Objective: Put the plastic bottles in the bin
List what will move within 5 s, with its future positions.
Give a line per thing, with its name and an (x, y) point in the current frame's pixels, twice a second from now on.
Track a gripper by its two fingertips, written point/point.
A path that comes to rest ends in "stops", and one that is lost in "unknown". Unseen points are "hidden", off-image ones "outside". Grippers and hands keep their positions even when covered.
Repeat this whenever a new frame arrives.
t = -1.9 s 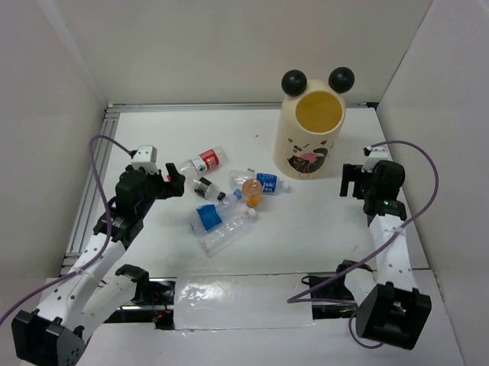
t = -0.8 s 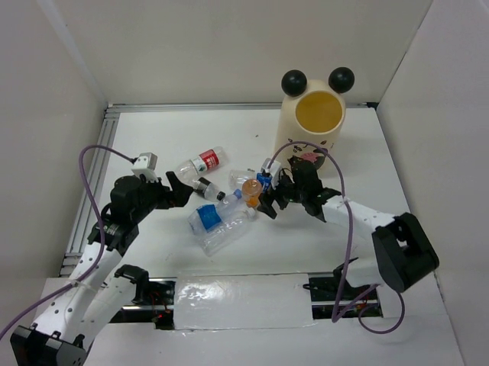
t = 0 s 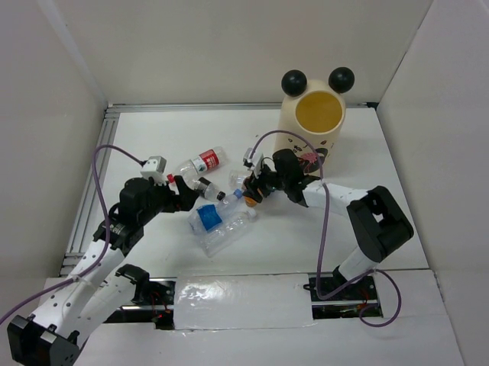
orange bottle: (251, 192) (247, 143) (315, 106) hidden hidden hidden hidden hidden hidden hidden hidden
red-label bottle with red cap: (199, 165) (199, 165) (199, 165) (197, 165) (200, 168) (201, 161) (232, 130) (300, 92) (324, 73) (331, 92) (314, 118)
robot's left gripper: (175, 192)/(198, 193) (176, 194)/(198, 192) (175, 182)/(197, 179) (189, 147)/(209, 154) (208, 153)/(221, 165) (208, 150)/(219, 160) (243, 96)/(256, 110) (301, 76)/(313, 93) (325, 52)/(341, 66) (329, 90)/(344, 101) (326, 78)/(350, 99)
robot's right gripper: (243, 193)/(250, 179) (237, 151)/(242, 132) (305, 105)/(322, 90) (317, 114)/(339, 99) (334, 124)/(357, 104) (331, 138)/(351, 122) (336, 147)/(336, 147) (334, 163)/(334, 163) (333, 170)/(333, 169) (334, 171)/(334, 171) (320, 185)/(336, 166)

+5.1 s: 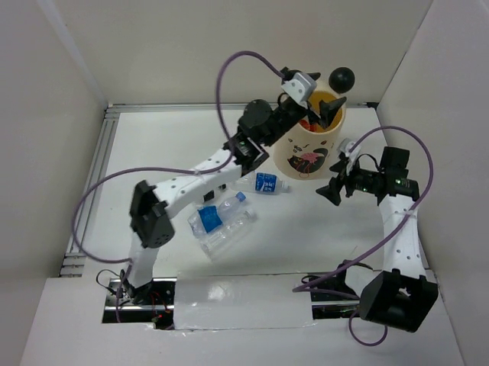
blue-label bottle with white cap: (259, 182) (259, 182) (259, 182) (256, 170) (268, 136) (310, 107) (314, 112) hidden hidden hidden hidden
small black-label bottle with black cap: (208, 192) (208, 192) (208, 191) (208, 191) (208, 191) (208, 191) (208, 191) (209, 189) (260, 140) (313, 102) (329, 92)
robot's left gripper: (320, 74)/(345, 96) (181, 147)/(209, 151) (173, 191)/(199, 189) (172, 199)/(197, 197) (176, 191)/(201, 193) (191, 174)/(212, 186) (201, 182)/(218, 197) (207, 182)/(217, 192) (247, 137)/(259, 151) (321, 108)/(335, 124) (324, 87)/(341, 98)
robot's right gripper: (316, 190)/(329, 169) (263, 201)/(268, 177) (239, 187)/(241, 165) (238, 193)/(238, 180) (247, 130)/(247, 109) (295, 112)/(297, 90) (299, 120)/(302, 91) (315, 136)/(323, 101) (321, 147)/(321, 147) (325, 170)/(325, 170) (326, 178)/(326, 178)

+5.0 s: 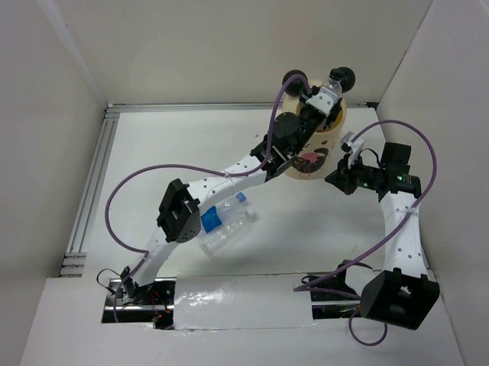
small black-label bottle with black cap: (329, 92) hidden (323, 130) stops
clear unlabelled bottle: (227, 234) (227, 234) (227, 234) (227, 234) (227, 234) (227, 232) (250, 165) (300, 111) (310, 111) hidden hidden
blue-label bottle with blue cap: (216, 215) (216, 215) (216, 215) (216, 214) (216, 214) (216, 214) (218, 215) (217, 216) (218, 215) (225, 210) (236, 199)
robot's left gripper: (324, 87)/(341, 98) (316, 97)/(341, 112) (312, 97)/(335, 111) (186, 164)/(212, 168) (150, 208)/(177, 202) (142, 213)/(169, 206) (180, 194)/(205, 202) (201, 198)/(219, 213) (202, 205)/(218, 220) (217, 200)/(232, 216) (232, 203)/(239, 212)
robot's right gripper: (326, 178)/(326, 178) (318, 190)/(333, 174) (313, 195)/(325, 175) (269, 228)/(262, 204) (231, 246)/(215, 225) (225, 256)/(214, 243) (238, 177)/(232, 154) (285, 119)/(288, 98) (298, 119)/(302, 89) (311, 135)/(317, 102) (311, 146)/(316, 114)

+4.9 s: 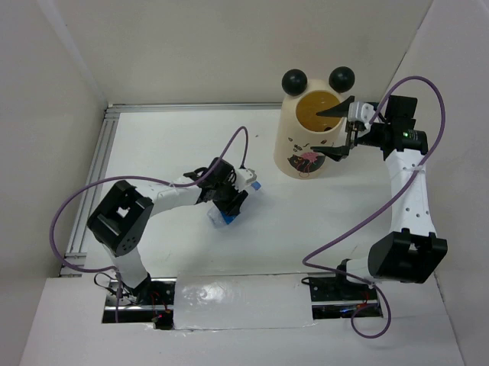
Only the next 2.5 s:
blue-label bottle with blue cap: (231, 205) (267, 155) (318, 112) (328, 97) (326, 94) hidden
robot's left gripper: (230, 204)/(238, 213) (268, 151)/(275, 164) (320, 101)/(331, 114) (320, 82)/(335, 92) (314, 89)/(339, 104) (312, 102)/(337, 120)
robot's right gripper: (311, 146)/(316, 114) (331, 134)/(344, 114) (349, 123)/(353, 121) (346, 133)/(350, 130) (344, 139)/(350, 134) (336, 152)/(354, 138)

